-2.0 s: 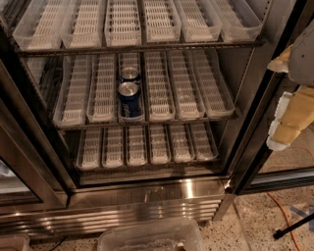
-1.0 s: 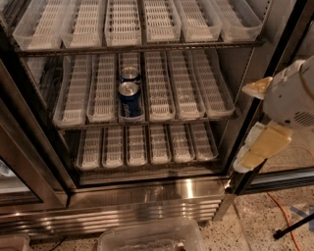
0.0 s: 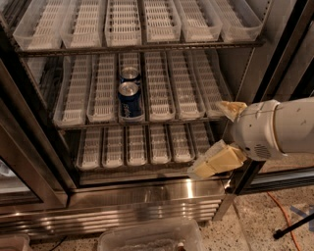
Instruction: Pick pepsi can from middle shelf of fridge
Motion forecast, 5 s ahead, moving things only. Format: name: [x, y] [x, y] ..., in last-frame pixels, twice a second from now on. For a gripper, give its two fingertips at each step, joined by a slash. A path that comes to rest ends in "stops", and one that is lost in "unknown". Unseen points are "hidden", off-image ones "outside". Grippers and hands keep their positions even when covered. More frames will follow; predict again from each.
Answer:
robot gripper: [190, 174]/[216, 104] [185, 173]/[215, 106] [173, 170]/[211, 109] [159, 162]/[207, 110] [147, 150]/[199, 104] [142, 149]/[193, 104] [133, 147]/[185, 106] [119, 145]/[172, 106] [117, 144]/[171, 107] [126, 132]/[158, 111] [127, 129]/[156, 111]

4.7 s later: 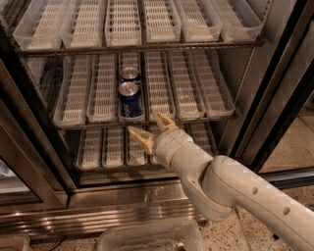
robot gripper: [129, 128]/[154, 112] [127, 129]/[157, 111] [125, 131]/[159, 110] [125, 128]/[161, 106] [122, 125]/[158, 101] [117, 121]/[152, 95] [113, 119]/[145, 92] [109, 115]/[141, 91] [110, 111]/[139, 90] [113, 108]/[138, 89] [113, 107]/[138, 90]

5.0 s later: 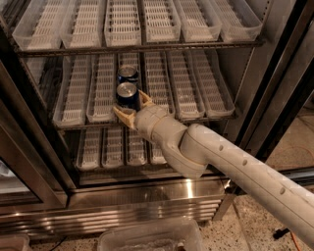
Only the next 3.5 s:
blue pepsi can: [128, 100] [129, 98] [129, 92] [124, 88] [113, 84] [125, 95] [140, 112] [146, 120]
robot gripper: [113, 107]/[138, 90] [115, 105]/[139, 88] [114, 99]/[140, 82] [108, 97]/[135, 76] [97, 95]/[122, 70] [111, 106]/[133, 80] [128, 122]/[148, 96] [133, 131]/[153, 101]

